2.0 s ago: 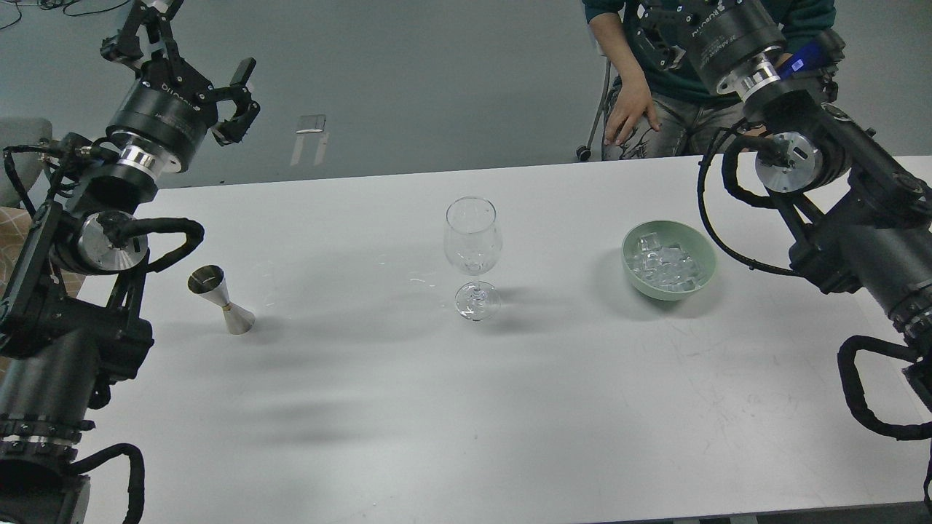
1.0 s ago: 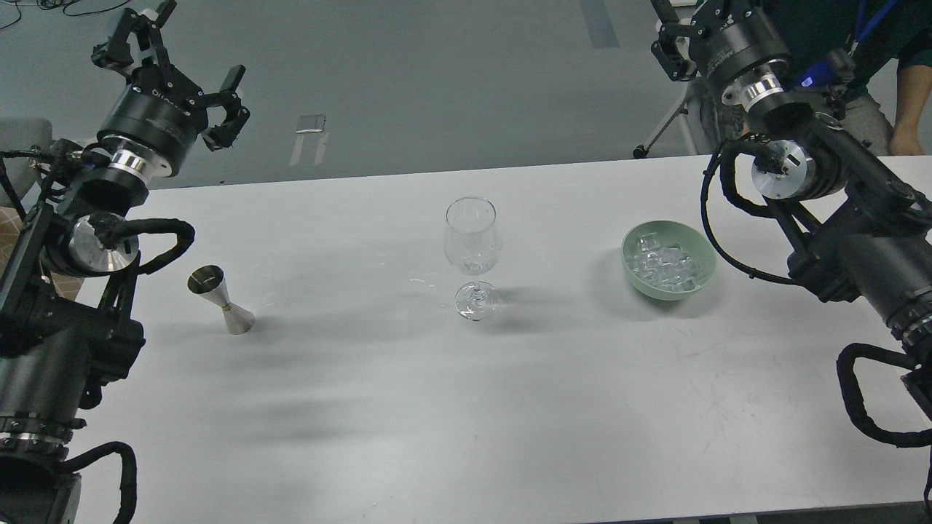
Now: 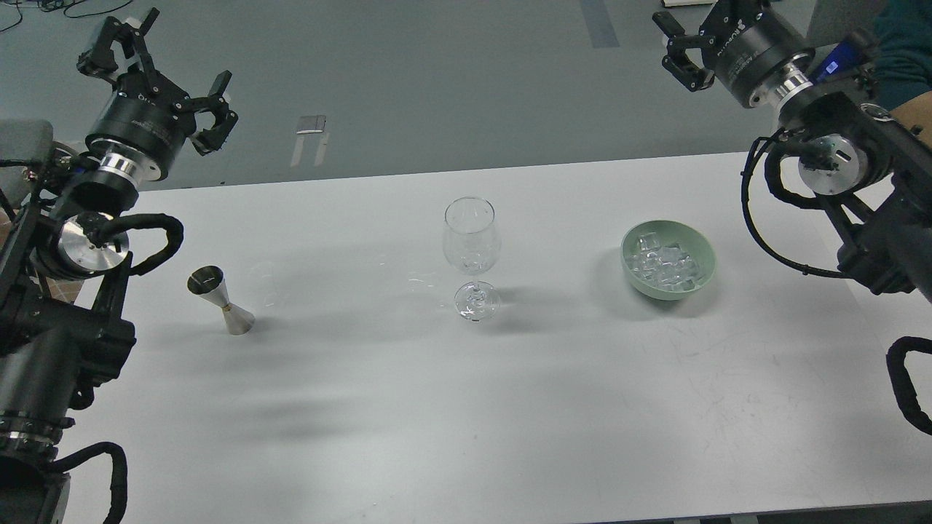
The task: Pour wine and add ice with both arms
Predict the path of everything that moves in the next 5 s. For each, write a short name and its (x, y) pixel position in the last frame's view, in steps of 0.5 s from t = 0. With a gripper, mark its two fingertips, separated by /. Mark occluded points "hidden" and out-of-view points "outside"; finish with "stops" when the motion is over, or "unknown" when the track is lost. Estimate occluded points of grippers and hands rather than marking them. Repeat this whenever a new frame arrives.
robot's left gripper: (157, 14)/(224, 71) (162, 14)/(229, 72) (171, 14)/(238, 72) (175, 21)/(239, 79) (102, 111)/(178, 158) (66, 270)/(146, 298) (127, 325)/(199, 348) (138, 329)/(206, 348) (174, 316)/(237, 335) (179, 297)/(238, 315) (195, 292)/(235, 304)
robot's right gripper: outside/(662, 13) outside outside/(664, 1) outside/(662, 6) outside/(661, 9) outside/(654, 27) outside/(653, 28) outside/(651, 28) outside/(648, 34) stops

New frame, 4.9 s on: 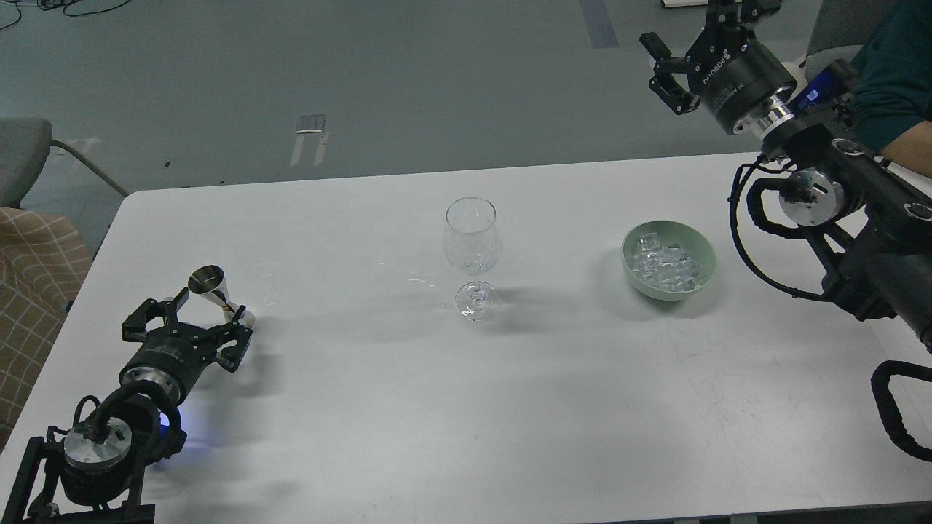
metal jigger: (221, 300) (221, 298) (223, 297) (226, 295) (224, 290) (233, 239) (270, 204) (335, 198) (366, 191) (380, 179) (390, 179)
robot's left gripper: (193, 292)/(236, 305) (213, 287)/(250, 299) (218, 285)/(248, 295) (223, 287)/(235, 291) (226, 286)/(226, 286) (237, 234)/(237, 234) (285, 197)/(285, 197) (353, 198)/(353, 198) (375, 176)/(375, 176) (387, 172)/(387, 172) (394, 174)/(394, 174)
robot's right gripper: outside/(647, 37) outside/(647, 38) outside/(646, 40) outside/(647, 44) outside/(647, 44) outside/(647, 44) outside/(648, 44) outside/(647, 51) stops

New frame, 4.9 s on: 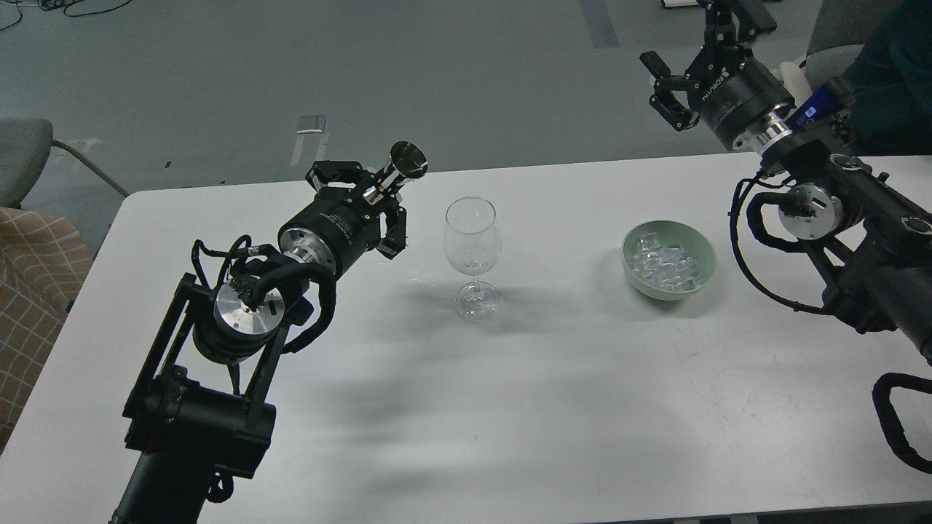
metal jigger: (389, 178) (398, 185) (399, 185) (407, 187) (413, 190) (407, 190) (410, 188) (414, 187) (411, 184) (411, 183) (405, 180)
robot's left gripper: (394, 174)/(394, 174) (400, 180)/(400, 180) (400, 179)/(400, 179) (407, 181)/(407, 181) (411, 184)/(411, 184) (402, 181)/(402, 181) (398, 178)/(398, 178) (411, 177)/(411, 177) (405, 172)/(405, 172) (409, 172)/(409, 172) (399, 167)/(399, 167)

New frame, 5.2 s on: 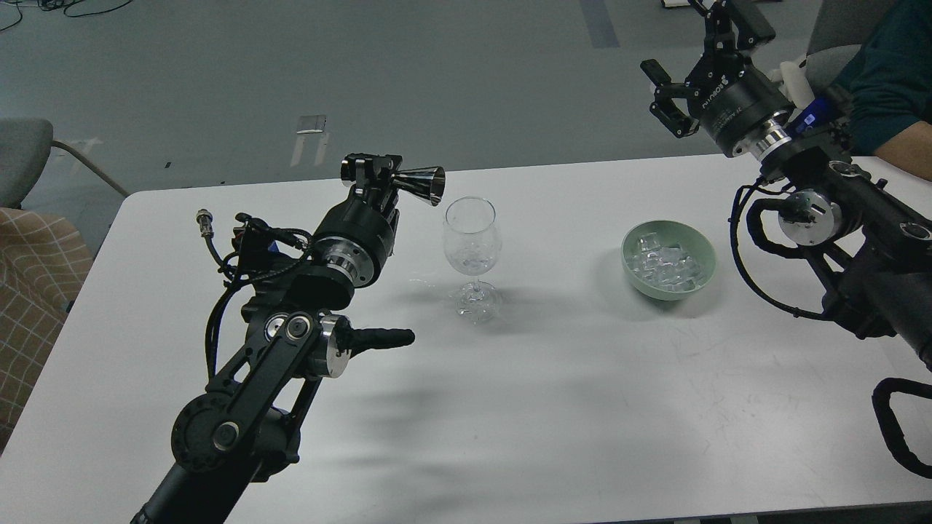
metal jigger: (399, 178) (393, 189) (308, 173) (257, 234) (248, 270) (249, 282) (248, 287) stops
robot's left gripper: (400, 165)/(400, 165) (383, 176)/(383, 176) (295, 159)/(300, 162) (253, 231)/(264, 236) (240, 264)/(261, 271) (236, 263)/(265, 273) (223, 268)/(280, 288) (221, 286)/(279, 306) (138, 341)/(203, 356) (74, 205)/(151, 233) (17, 55)/(105, 107)
robot's right gripper: outside/(647, 63) (687, 5)/(647, 69) (689, 6)/(649, 70) (688, 7)/(648, 71) (688, 8)/(649, 72) (687, 9)/(649, 73) (686, 9)/(648, 73) (688, 12)/(650, 76) (741, 29)/(714, 91) (725, 171)/(760, 181) (696, 255)/(742, 240)

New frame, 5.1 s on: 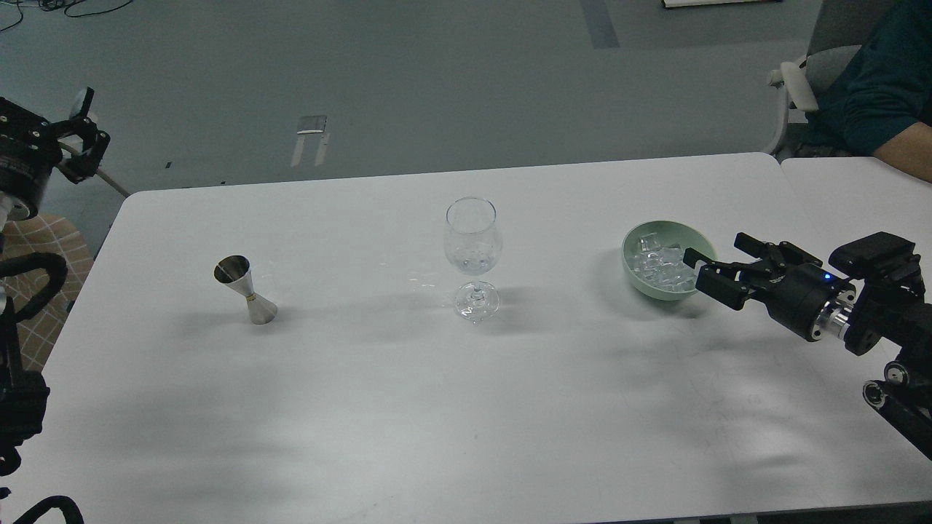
clear ice cube: (652, 253) (652, 253) (652, 253) (652, 253) (652, 253) (652, 253) (648, 253) (661, 239) (676, 224) (670, 182) (583, 150)
robot's left gripper: outside/(83, 90) outside/(84, 68) (16, 13)/(110, 70) (16, 10)/(110, 67) (13, 6)/(108, 63) (9, 1)/(105, 59) stops
robot's right gripper: (687, 259)/(734, 245) (662, 256)/(700, 244) (660, 254)/(694, 244) (651, 253)/(685, 242) (655, 256)/(683, 247) (660, 255)/(684, 247) (644, 254)/(668, 247) (657, 253)/(670, 249) (663, 246)/(668, 245) (664, 171)/(669, 168) (562, 145)/(566, 140)

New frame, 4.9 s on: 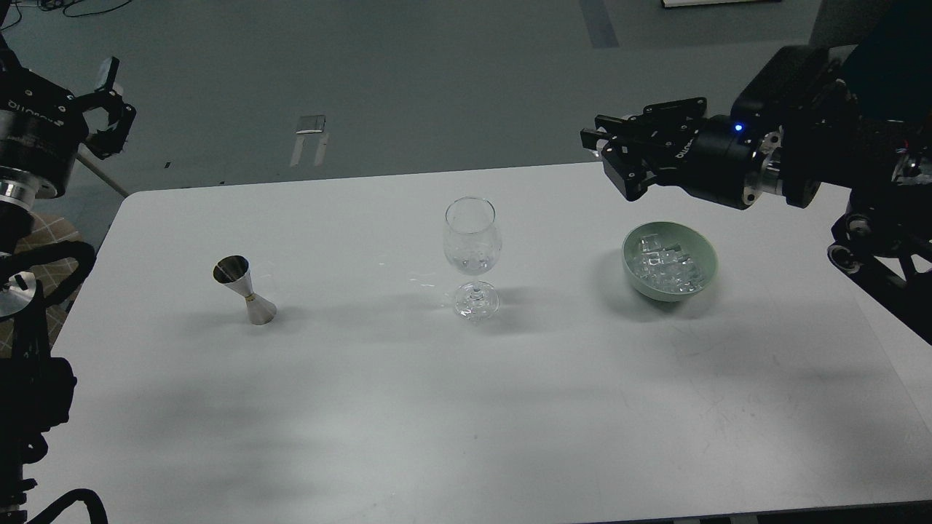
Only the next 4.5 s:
clear ice cube: (594, 146) (495, 188) (477, 207) (469, 212) (461, 209) (457, 211) (472, 258) stops
robot's left gripper: outside/(106, 57) outside/(105, 54) outside/(102, 53) outside/(102, 56) outside/(102, 56) outside/(101, 56) outside/(98, 53) outside/(131, 45) outside/(249, 62) (258, 22)/(311, 83)
robot's right gripper: (573, 143)/(578, 138) (482, 189)/(487, 183) (471, 205)/(476, 200) (459, 213)/(464, 207) (456, 204)/(462, 198) (445, 208)/(461, 191) (437, 169)/(483, 128) outside/(583, 3) outside/(581, 4) outside/(606, 22)

